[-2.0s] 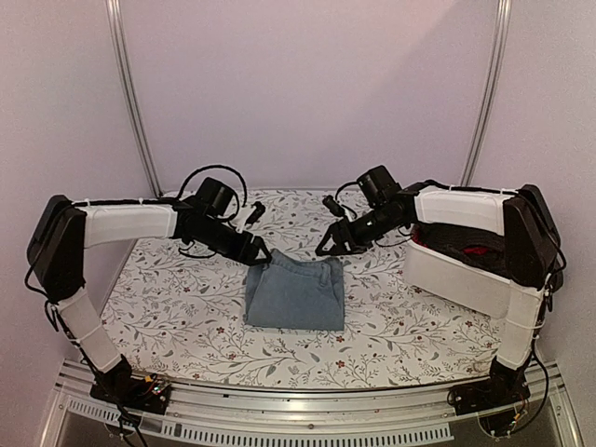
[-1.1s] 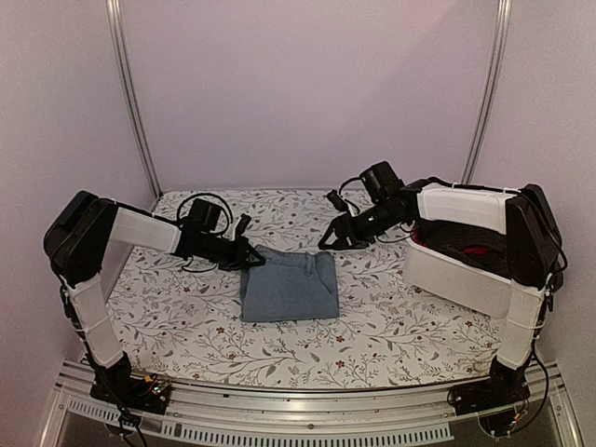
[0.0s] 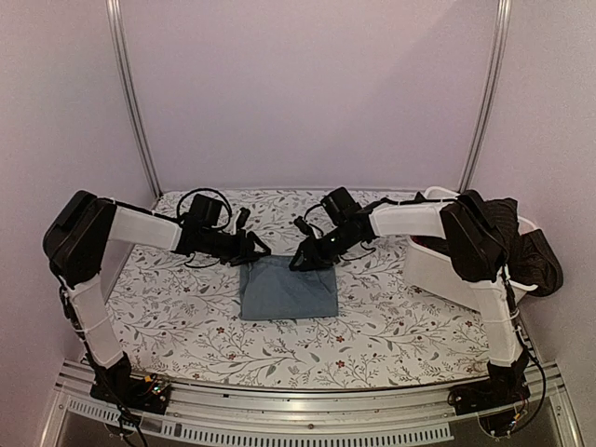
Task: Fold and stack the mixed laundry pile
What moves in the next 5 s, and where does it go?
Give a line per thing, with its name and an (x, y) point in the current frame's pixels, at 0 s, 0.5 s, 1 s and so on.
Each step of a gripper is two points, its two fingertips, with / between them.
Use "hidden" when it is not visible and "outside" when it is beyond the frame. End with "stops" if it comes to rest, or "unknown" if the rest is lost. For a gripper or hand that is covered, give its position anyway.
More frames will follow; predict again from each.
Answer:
blue denim garment: (289, 288) (286, 281) (286, 279) (283, 279) (247, 259) (201, 234) (178, 220) (177, 217) (176, 207) stops
robot's left gripper: (258, 257)/(269, 251) (241, 252)/(261, 245) (244, 220)/(275, 221) (268, 284)/(303, 286) (196, 245)/(225, 238) (165, 223)/(190, 216) (150, 216)/(178, 208) (155, 257)/(183, 249) (166, 232)/(192, 223) (173, 225)/(200, 221) (219, 193)/(248, 194)
robot's right gripper: (291, 268)/(300, 269) (289, 262)/(306, 261) (328, 183)/(353, 185) (343, 208)/(370, 212) (347, 200)/(373, 204) (351, 194)/(376, 199) (347, 183)/(372, 188) (356, 184)/(380, 189) (363, 182)/(388, 188) (381, 176)/(408, 184) (475, 193)/(509, 208)

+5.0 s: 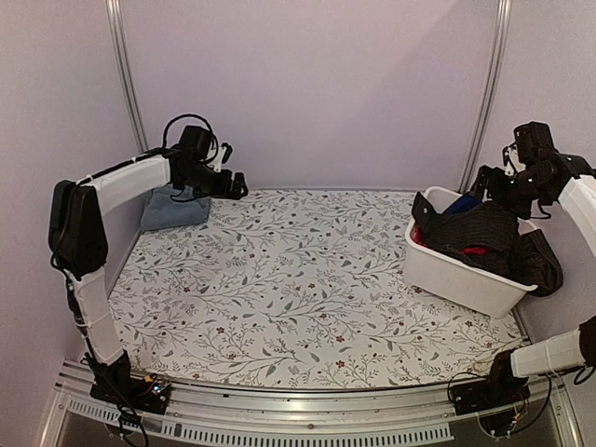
dark pinstriped shirt: (486, 243) (486, 243) (486, 243) (487, 242) (493, 229) (485, 199) (425, 162) (361, 164) (310, 191) (268, 219) (281, 246)
robot's left gripper: (218, 192)/(247, 193) (236, 197)/(265, 198) (238, 196)/(267, 198) (237, 193)/(266, 197) (236, 195)/(265, 198) (235, 183)/(264, 184) (225, 166)/(253, 162) (194, 175)/(220, 162) (197, 171)/(221, 158) (188, 167)/(213, 155) (222, 200)/(246, 197)
robot's right gripper: (471, 191)/(504, 205) (532, 220)/(564, 243) (522, 251)/(552, 271) (536, 249)/(541, 252) (546, 186)/(546, 186) (528, 72)/(529, 72) (396, 19)/(396, 19) (296, 13)/(296, 13) (283, 16)/(283, 16) (272, 110)/(272, 110) (330, 187)/(330, 187)

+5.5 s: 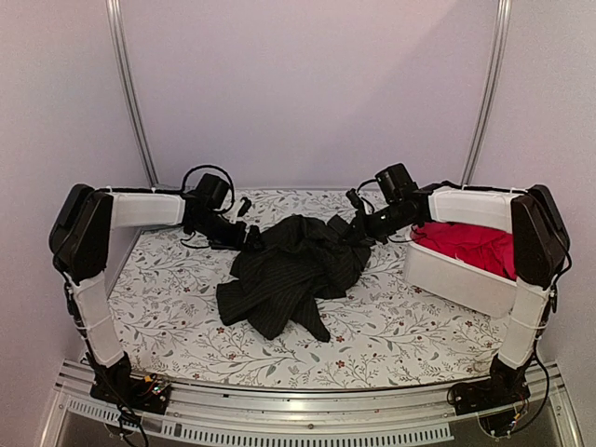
dark pinstriped shirt: (292, 271) (297, 268) (245, 233) (253, 250) (270, 279) (271, 283) (271, 283) (269, 281) (267, 278) (268, 276) (268, 273)
robot's left gripper: (237, 247)/(264, 248) (250, 255)/(258, 255) (204, 168)/(204, 168) (183, 98)/(183, 98) (256, 261)/(266, 275) (185, 229)/(212, 232) (159, 243)/(187, 236) (157, 260)/(176, 248) (180, 202)/(180, 202) (182, 155)/(182, 155) (176, 97)/(176, 97)
robot's right gripper: (341, 242)/(342, 242) (363, 237)/(363, 237) (302, 203)/(302, 203) (313, 191)/(313, 191) (328, 246)/(350, 234) (302, 254)/(316, 242) (274, 255)/(284, 238) (267, 271)/(280, 252) (265, 268)/(277, 248) (253, 266)/(264, 245) (249, 258)/(261, 238)

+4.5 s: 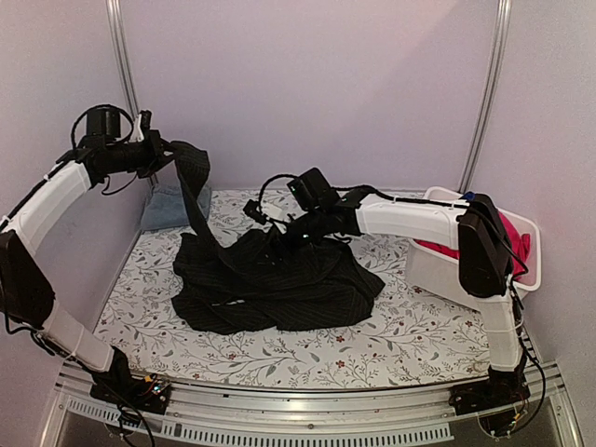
dark pinstriped shirt: (268, 276) (268, 273) (268, 271) (275, 266) (290, 262) (288, 271) (288, 271) (289, 269) (281, 227) (265, 162) (264, 168)
robot's left gripper: (181, 151)/(181, 151) (176, 97)/(176, 97) (175, 89)/(175, 89) (225, 127)/(225, 127) (180, 214)/(209, 215) (174, 230)/(193, 221) (183, 244)/(198, 238) (201, 236)/(203, 236) (186, 141)/(186, 141) (150, 54)/(150, 54) (85, 2)/(85, 2)
robot's right gripper: (253, 266)/(263, 246) (250, 255)/(261, 235) (263, 231)/(269, 223) (307, 176)/(307, 176) (310, 172)/(310, 172) (322, 219)/(322, 219) (324, 214)/(324, 214) (328, 215)/(329, 215) (334, 153)/(334, 153) (353, 59)/(353, 59) (368, 1)/(369, 1)

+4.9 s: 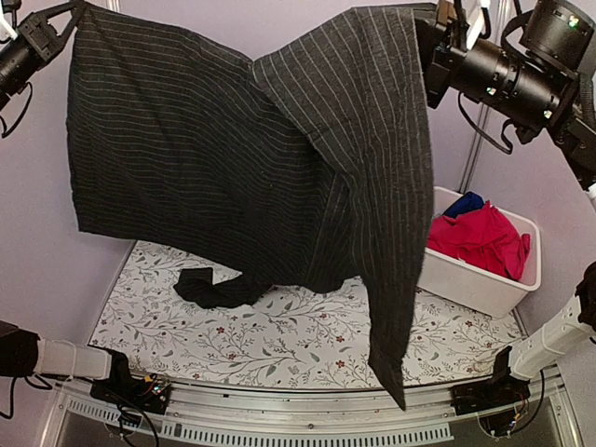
dark pinstriped shirt: (264, 159) (266, 228) (277, 252) (281, 263) (281, 263) (281, 263) (280, 266) (279, 257) (274, 247) stops
robot's left gripper: (89, 5)/(89, 5) (159, 92)/(159, 92) (187, 162)/(204, 154) (191, 176)/(212, 169) (250, 242)/(268, 248) (266, 325)/(278, 348) (263, 360)/(263, 360) (293, 246)/(293, 246) (203, 260)/(203, 260) (201, 264)/(201, 264) (202, 254)/(202, 254)
robot's right gripper: (348, 14)/(348, 14) (374, 68)/(374, 68) (341, 152)/(368, 139) (348, 166)/(376, 152) (349, 213)/(367, 210) (359, 222)/(375, 222) (366, 221)/(382, 222) (366, 203)/(383, 205) (368, 219)/(383, 222) (354, 236)/(367, 234) (341, 260)/(350, 257)

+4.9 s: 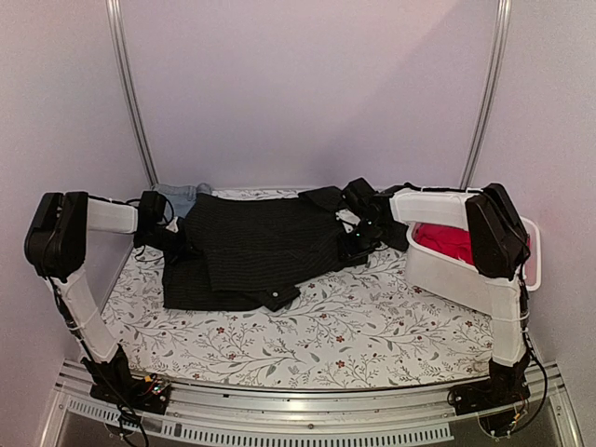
dark pinstriped shirt: (274, 246) (276, 245) (281, 247) (281, 251) (280, 251) (279, 251) (271, 253) (271, 253) (273, 254) (285, 261) (291, 271)
robot's left gripper: (202, 255)/(202, 255) (202, 246)/(202, 246) (236, 244)/(236, 244) (311, 262)/(313, 263) (220, 246)/(233, 242) (196, 277)/(204, 273) (186, 239)/(209, 234) (322, 285)/(339, 311) (311, 323)/(317, 342) (389, 265)/(389, 265) (334, 269)/(339, 289)
robot's right gripper: (341, 259)/(350, 255) (359, 269)/(368, 264) (387, 261)/(395, 254) (364, 242)/(379, 232) (349, 249)/(364, 242) (351, 285)/(365, 279) (360, 286)/(375, 281) (368, 269)/(384, 268) (384, 245)/(399, 247) (378, 229)/(392, 230) (364, 233)/(376, 232)

